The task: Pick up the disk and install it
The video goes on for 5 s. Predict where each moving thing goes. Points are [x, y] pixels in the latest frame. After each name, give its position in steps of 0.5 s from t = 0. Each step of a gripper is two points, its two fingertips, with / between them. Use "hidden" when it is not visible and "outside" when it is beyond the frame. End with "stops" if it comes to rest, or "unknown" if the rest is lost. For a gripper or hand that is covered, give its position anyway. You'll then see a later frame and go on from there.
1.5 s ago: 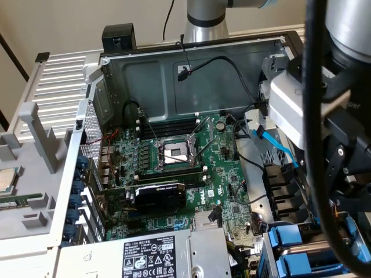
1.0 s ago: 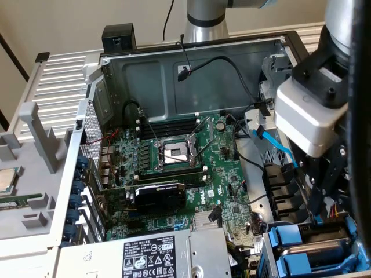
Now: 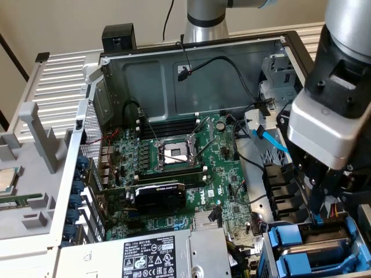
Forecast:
black two-finger robot gripper: [312, 212]/[317, 214] [313, 212]/[317, 214] [313, 213]/[318, 214] [313, 213]/[318, 214] [314, 214]/[319, 214] [315, 214]/[320, 214] [319, 213]/[324, 213] [321, 212]/[326, 212] [321, 212]/[326, 211] stops

